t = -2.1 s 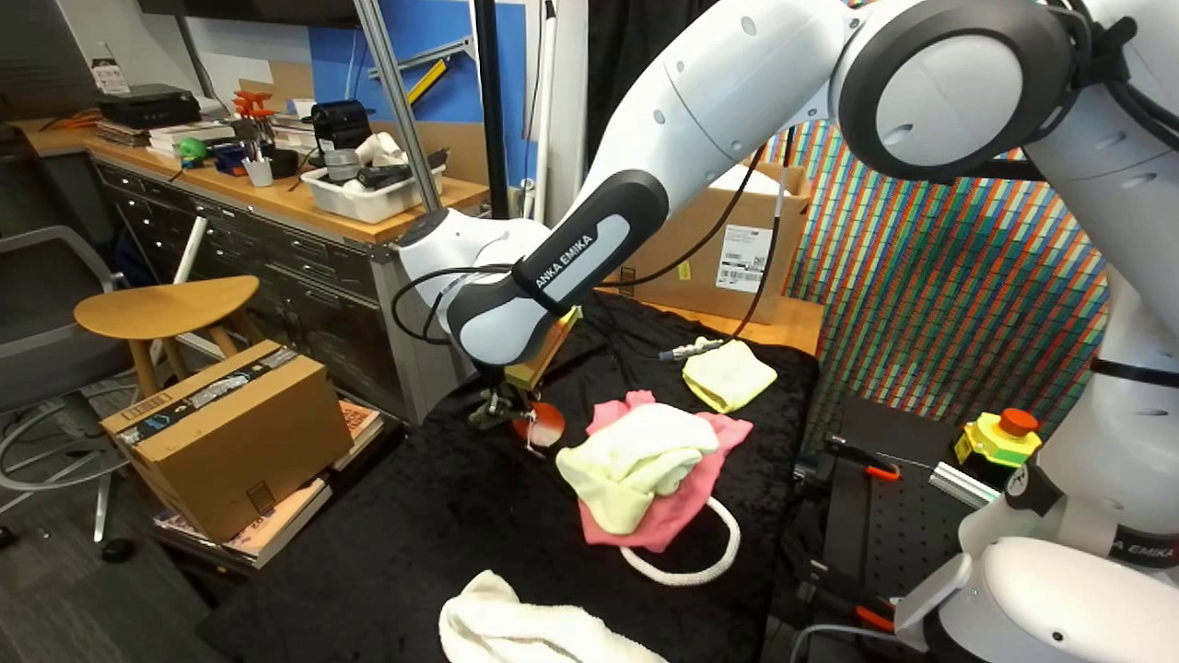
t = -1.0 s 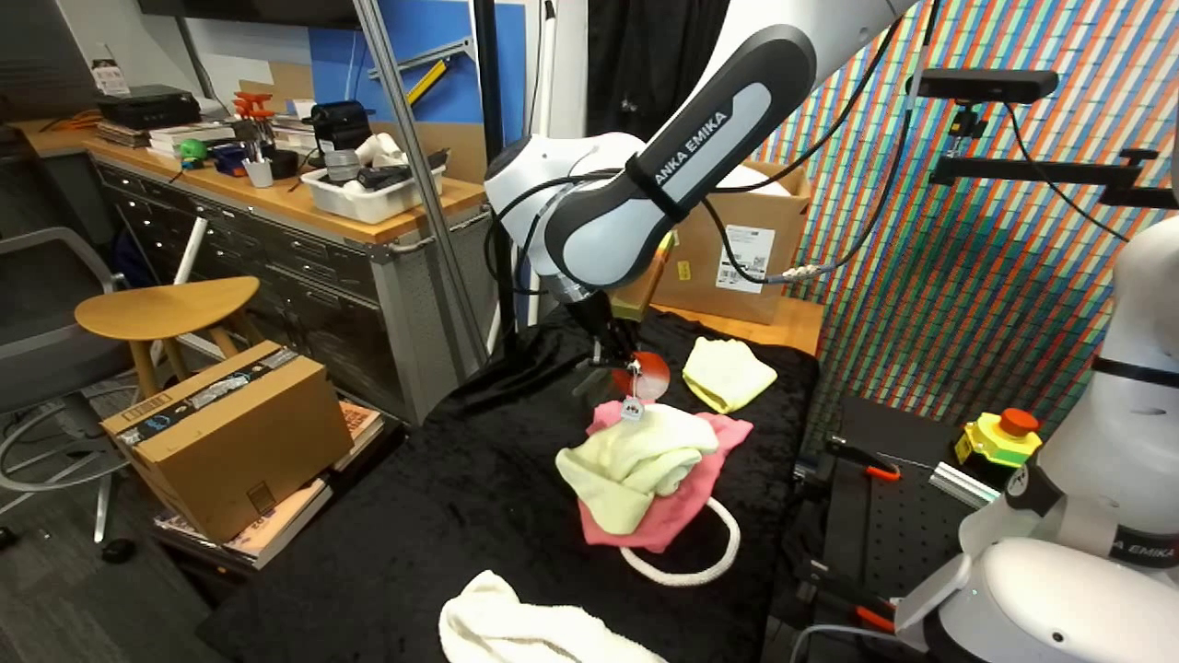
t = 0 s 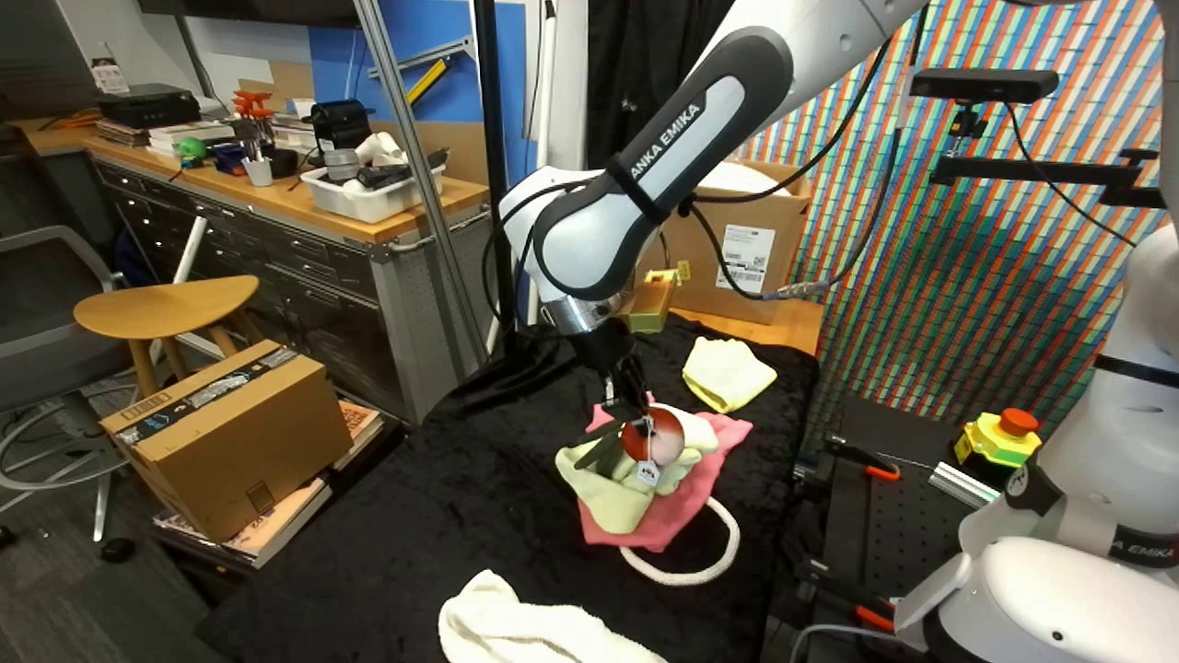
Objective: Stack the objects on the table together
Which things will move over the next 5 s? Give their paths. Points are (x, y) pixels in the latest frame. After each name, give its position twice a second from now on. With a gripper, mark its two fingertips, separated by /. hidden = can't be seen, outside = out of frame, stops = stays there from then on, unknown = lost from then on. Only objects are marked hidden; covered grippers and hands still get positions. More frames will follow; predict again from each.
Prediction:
gripper: (651, 426)/(650, 431) (643, 457)/(641, 462) (640, 450)/(637, 455) (654, 425)/(641, 451) (660, 387)/(643, 422) (655, 353)/(630, 384) (684, 332)/(652, 356) (711, 325)/(675, 346) (728, 342)/(692, 363) (734, 356)/(699, 377) (735, 368)/(703, 391)

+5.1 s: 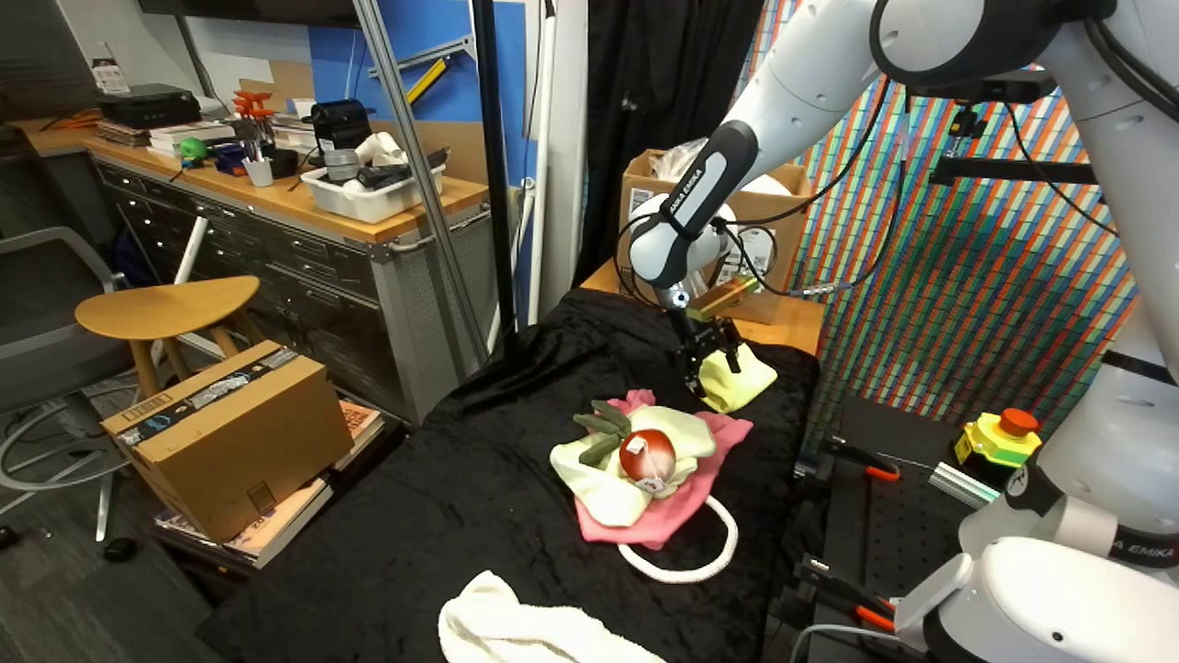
yellow cloth: (728, 374) (729, 375) (730, 376) (730, 376) (730, 376) (725, 370) (707, 341) (689, 327) (701, 312) (733, 313) (717, 333)
gripper: (736, 372)/(705, 395) (743, 382)/(713, 405) (746, 383)/(716, 406) (743, 386)/(718, 405) (735, 394)/(728, 400) (726, 384)/(725, 386) (713, 324)/(711, 326) (709, 284)/(709, 285) (726, 269)/(726, 270) (754, 253)/(755, 254) (732, 262)/(734, 263)

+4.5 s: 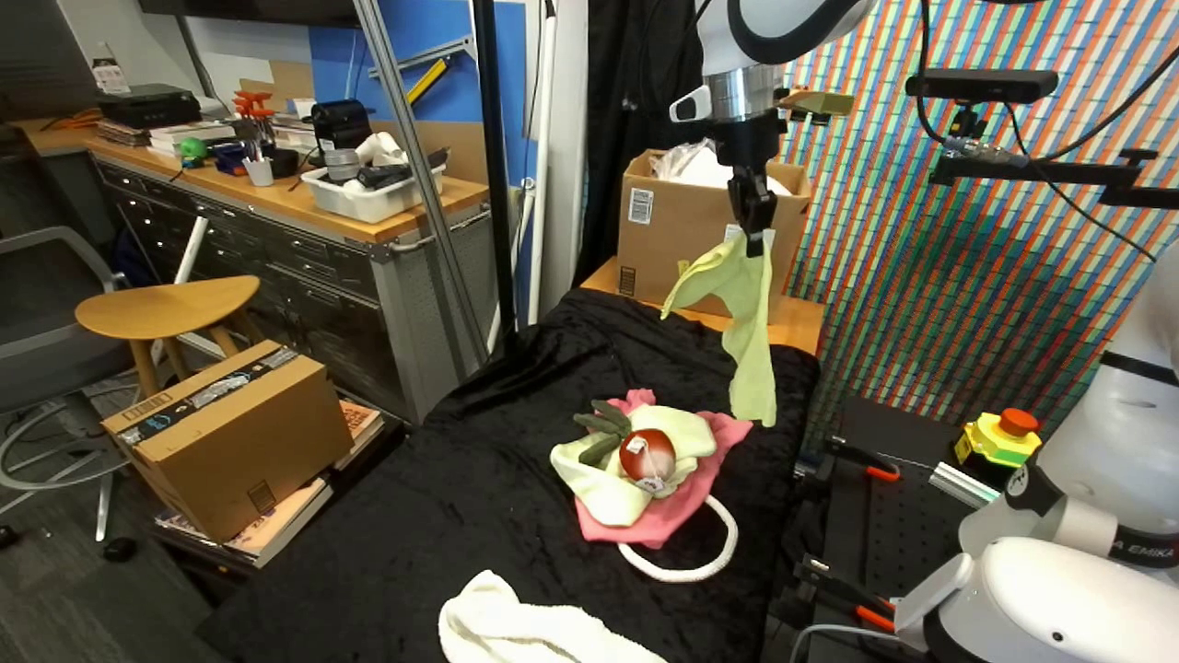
yellow cloth: (735, 313) (716, 336) (702, 379) (673, 432) (660, 452) (655, 455) (650, 459) (647, 465) (644, 472) (641, 479) (639, 484)
gripper: (754, 252)/(756, 253) (730, 264)/(732, 265) (709, 314)/(711, 316) (645, 388)/(646, 390) (626, 416)/(626, 418) (613, 399)/(610, 416) (609, 374)/(597, 412) (594, 353)/(582, 393) (587, 380)/(587, 430) (620, 395)/(628, 447) (665, 417)/(680, 470)

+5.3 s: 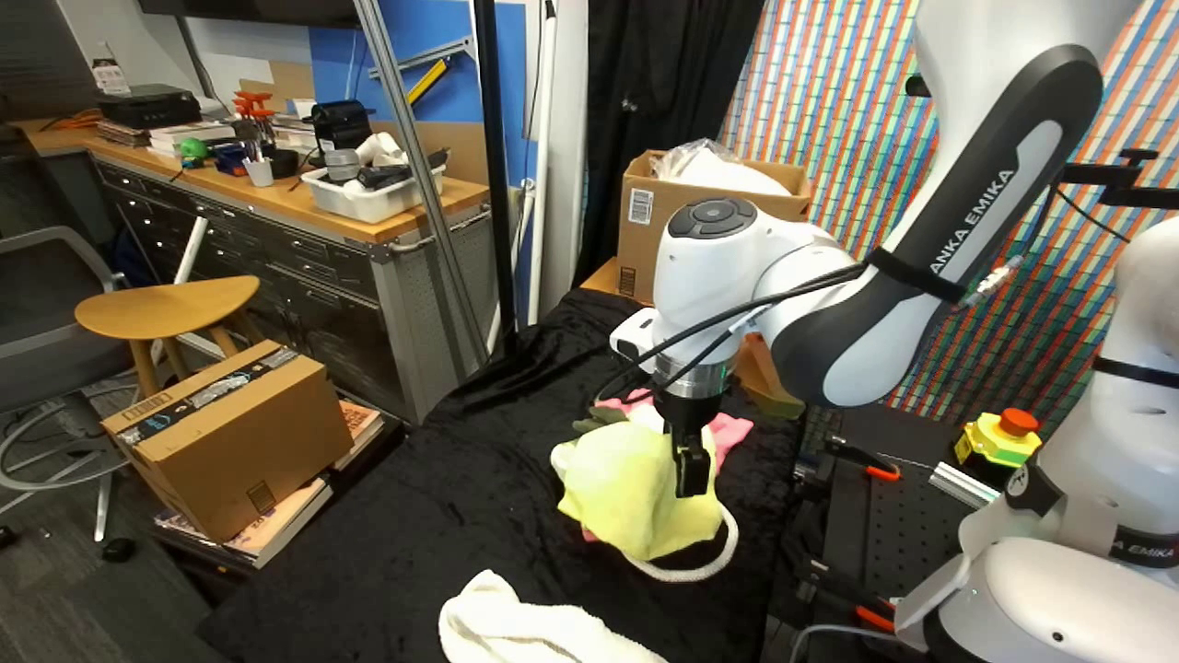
gripper: (668, 436)/(682, 492) (651, 457)/(667, 525) (634, 453)/(650, 532) (633, 511)/(655, 601) (608, 541)/(627, 634) (585, 566)/(596, 661) (582, 610)/outside (569, 642)/outside (553, 609)/outside (568, 604)/outside (572, 608)/outside

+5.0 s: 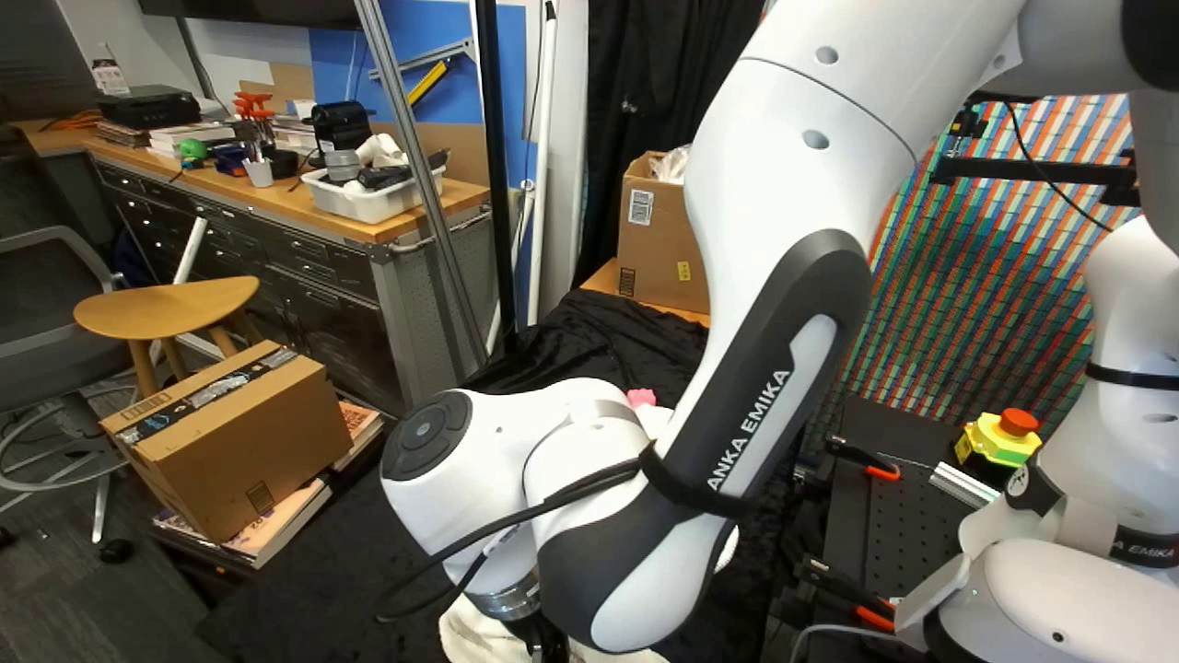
white towel: (538, 635) (566, 623) (593, 610) (620, 586) (640, 523) (646, 509) (651, 495) (656, 484) stops
gripper: (572, 608)/outside (574, 628)/(572, 652) (602, 605)/(602, 611) (641, 528)/(642, 533) (655, 434)/(656, 438) (659, 371)/(658, 375) (675, 395)/(674, 399) (682, 446)/(681, 450) (684, 436)/(679, 460) (704, 391)/(701, 446) (730, 347)/(738, 405)

